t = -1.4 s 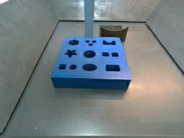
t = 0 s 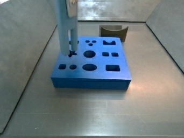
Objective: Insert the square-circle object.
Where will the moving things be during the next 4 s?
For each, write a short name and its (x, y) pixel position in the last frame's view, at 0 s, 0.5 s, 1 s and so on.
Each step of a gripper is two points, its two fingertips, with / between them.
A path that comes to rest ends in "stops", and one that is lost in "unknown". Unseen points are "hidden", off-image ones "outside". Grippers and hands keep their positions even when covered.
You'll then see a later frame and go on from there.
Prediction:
light blue square-circle peg: (68, 25) (68, 31) (68, 36) (66, 39) (62, 41) (63, 42) (62, 45) (63, 53) (64, 55)
robot gripper: (73, 16)/(65, 14) (70, 23)/(66, 20) (68, 30)/(68, 26) (64, 34)/(66, 29) (60, 36)/(62, 31) (61, 37)/(64, 32) (60, 39)/(62, 35) (61, 47)/(64, 42) (62, 50)/(65, 45)

